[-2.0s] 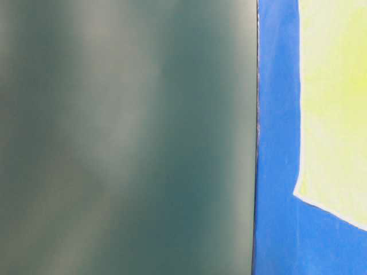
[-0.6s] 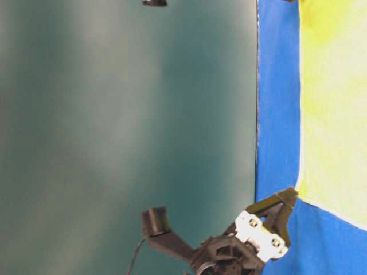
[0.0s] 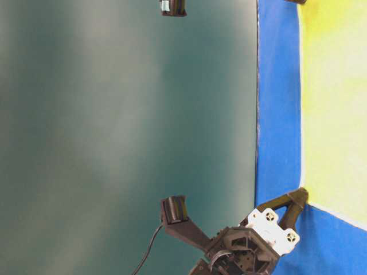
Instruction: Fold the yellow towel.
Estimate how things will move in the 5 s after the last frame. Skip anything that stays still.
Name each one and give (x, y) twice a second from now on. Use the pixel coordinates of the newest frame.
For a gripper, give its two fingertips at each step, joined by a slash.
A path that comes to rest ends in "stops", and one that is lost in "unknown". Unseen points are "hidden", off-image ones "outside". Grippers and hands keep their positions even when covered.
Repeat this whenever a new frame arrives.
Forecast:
yellow towel: (335, 108) (328, 108) (321, 107) (341, 111) (353, 118) (357, 121) (357, 121) (357, 121) (357, 121) (356, 121) (331, 119)
left gripper: (307, 194)/(303, 189) (287, 194)/(284, 190) (276, 192)/(272, 187) (339, 218)/(335, 212) (362, 239)/(360, 234) (366, 244)/(366, 239) (366, 236)/(360, 232) (366, 226)/(348, 222) (366, 220)/(340, 215) (364, 228)/(353, 222) (303, 219)/(299, 213)
right gripper: (304, 1)/(302, 3) (288, 2)/(285, 5) (273, 0)/(270, 0) outside outside outside outside outside outside outside outside

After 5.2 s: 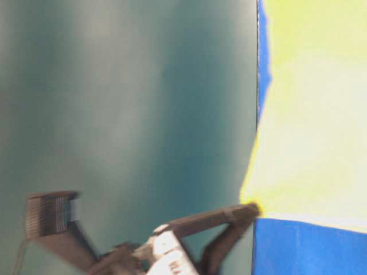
yellow towel: (313, 117) (281, 92) (250, 66) (278, 31) (267, 17) (271, 10) (304, 33) (318, 56) (328, 73) (329, 78) (329, 78)
left gripper: (259, 210)/(255, 204) (230, 169)/(224, 163) (201, 128)/(193, 123) (213, 15)/(204, 12) (213, 0)/(204, 0) outside (363, 22)/(356, 19) (366, 68)/(363, 64) (341, 132)/(330, 120) (274, 212)/(248, 187) (210, 235)/(200, 220)
right gripper: outside outside (193, 9)/(189, 13) (181, 53)/(177, 56) (183, 60)/(179, 63) outside (236, 62)/(233, 66) (249, 83)/(245, 87) (239, 78)/(235, 82) (205, 46)/(201, 50) outside

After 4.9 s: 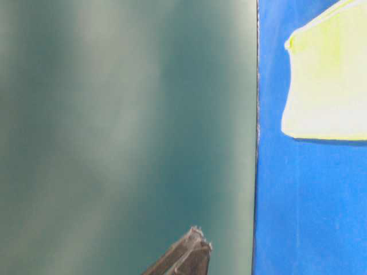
yellow towel: (329, 78) (329, 78) (329, 78) (329, 78) (329, 77) (321, 78) (306, 82) (300, 82) (318, 78) (339, 72) (341, 73)
left gripper: (210, 245)/(199, 229) (210, 193)/(202, 186) (243, 152)/(236, 148) (291, 125)/(286, 120) (301, 120)/(297, 116) (283, 120)/(280, 116) (252, 123)/(248, 119) (245, 124)/(240, 121) (299, 124)/(295, 120) (362, 122)/(361, 118) (349, 137)/(338, 133)
right gripper: outside outside outside (296, 44)/(293, 51) (298, 42)/(296, 48) (280, 41)/(277, 46) (250, 39)/(247, 44) (243, 27)/(241, 31) (288, 9)/(285, 13) (348, 1)/(344, 3) outside

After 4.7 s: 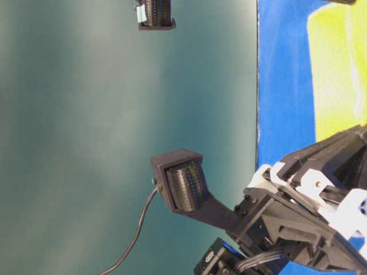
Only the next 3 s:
left gripper: (366, 127)/(364, 125) (336, 145)/(320, 139) (312, 159)/(284, 149) outside outside outside outside

